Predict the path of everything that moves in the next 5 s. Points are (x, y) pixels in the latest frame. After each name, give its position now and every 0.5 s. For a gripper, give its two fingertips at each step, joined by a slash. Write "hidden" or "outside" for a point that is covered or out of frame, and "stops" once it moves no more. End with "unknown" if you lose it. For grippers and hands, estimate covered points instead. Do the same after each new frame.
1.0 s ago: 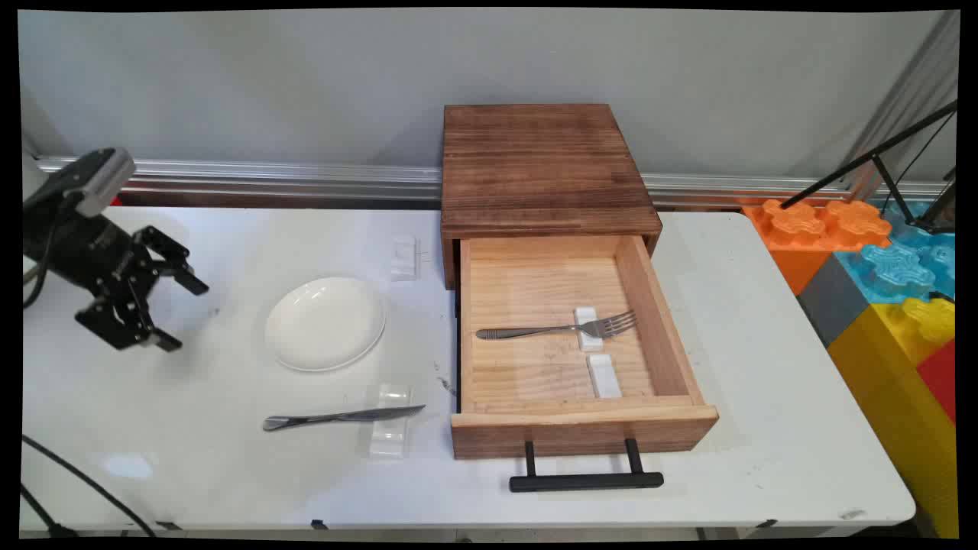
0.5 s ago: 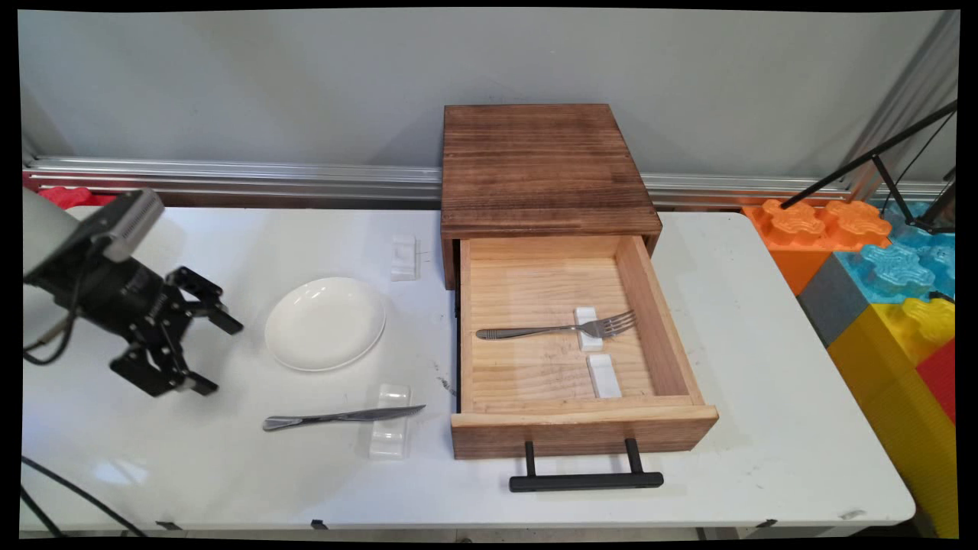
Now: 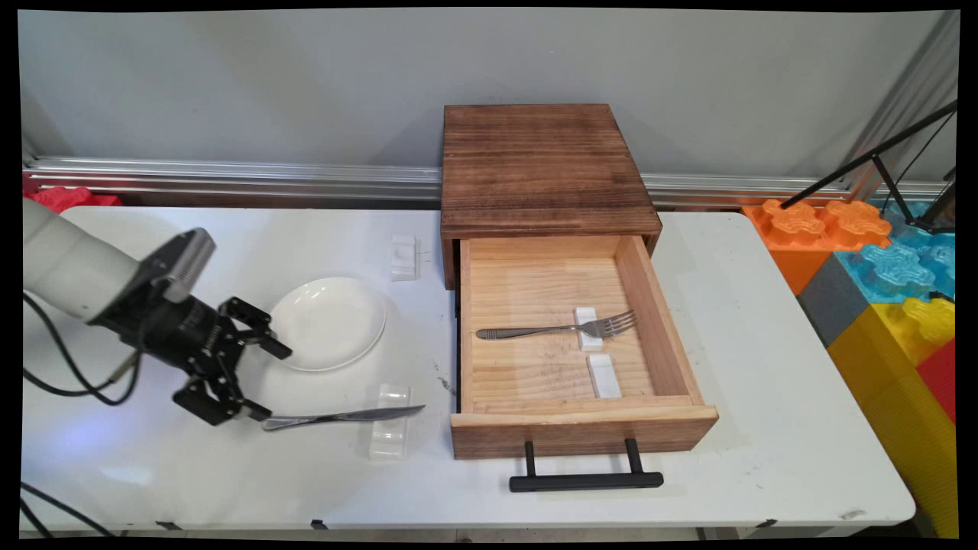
silver table knife: (344, 417) (344, 417) (344, 417) (344, 417) (344, 417) (344, 417) (340, 412) (336, 407) (330, 378) (359, 353) (411, 336)
black robot gripper: (289, 354)/(269, 416) (308, 364)/(288, 425) (327, 374)/(307, 435) (340, 385)/(322, 439) (342, 397)/(330, 433) (344, 410)/(339, 427) (340, 406)/(335, 421) (336, 401)/(331, 415) (331, 373)/(326, 387) (359, 349)/(355, 363) (411, 332)/(407, 346)

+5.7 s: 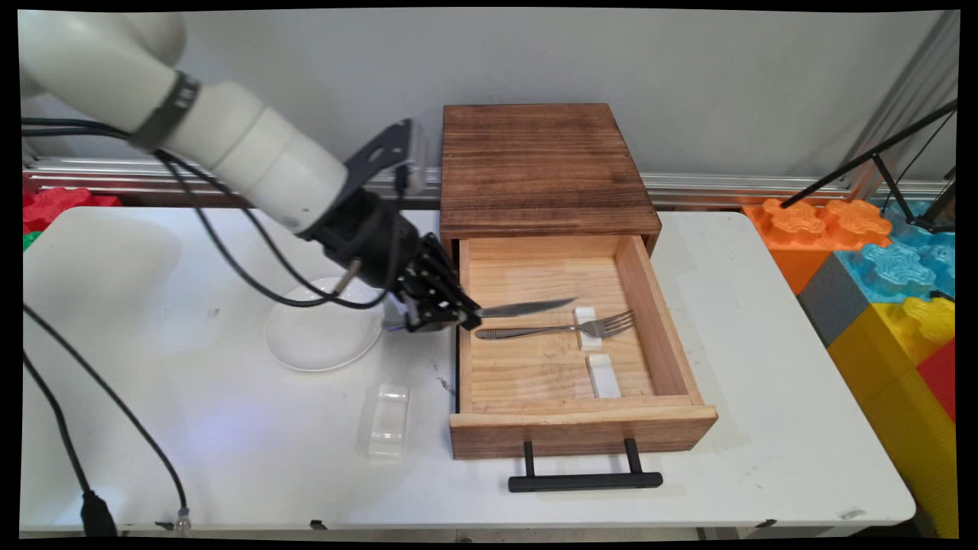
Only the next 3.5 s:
silver table knife: (481, 313) (530, 322) (558, 332) (569, 346) (566, 361) (560, 370) (559, 377) (558, 382)
black robot gripper: (480, 310)/(477, 324) (527, 317)/(524, 331) (557, 328)/(555, 343) (568, 343)/(567, 357) (567, 357)/(565, 370) (563, 367)/(560, 381) (558, 365)/(558, 389) (553, 356)/(559, 397)

